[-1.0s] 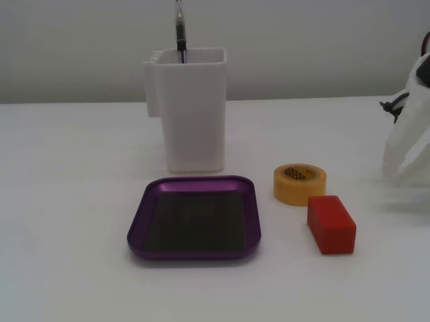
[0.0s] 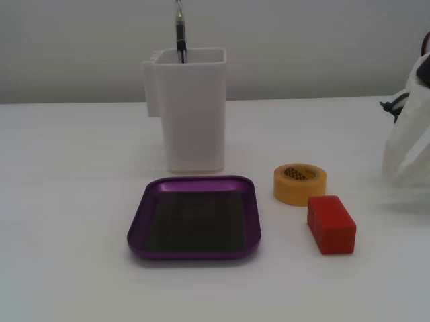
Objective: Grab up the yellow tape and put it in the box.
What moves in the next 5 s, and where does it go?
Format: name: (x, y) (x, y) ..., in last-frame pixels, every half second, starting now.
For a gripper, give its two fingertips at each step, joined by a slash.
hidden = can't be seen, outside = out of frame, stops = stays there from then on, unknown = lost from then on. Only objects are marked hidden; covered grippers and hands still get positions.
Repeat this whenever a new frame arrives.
yellow tape roll: (300, 184) (300, 184) (300, 184) (308, 184) (316, 184) (302, 181) (254, 172) (206, 163) (208, 183) (207, 193) (207, 193)
white robot gripper: (387, 176)/(396, 184) (365, 145)/(374, 156) (337, 126)/(369, 136) (333, 148)/(362, 159) (329, 169)/(355, 182) (309, 179)/(332, 191) (265, 170)/(284, 179) (220, 161)/(236, 168) (217, 170)/(244, 176) (208, 166)/(249, 170) outside

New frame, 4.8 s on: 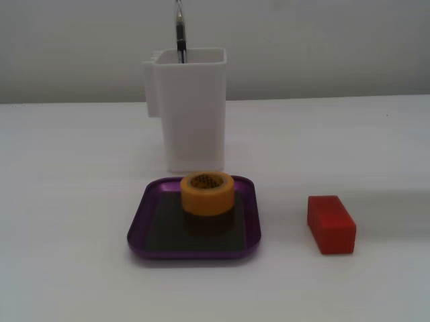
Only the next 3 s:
white robot gripper: outside outside (345, 128)/(382, 158) (369, 150)/(394, 171) (392, 171)/(407, 184) (397, 176)/(410, 187) (397, 176)/(410, 187)

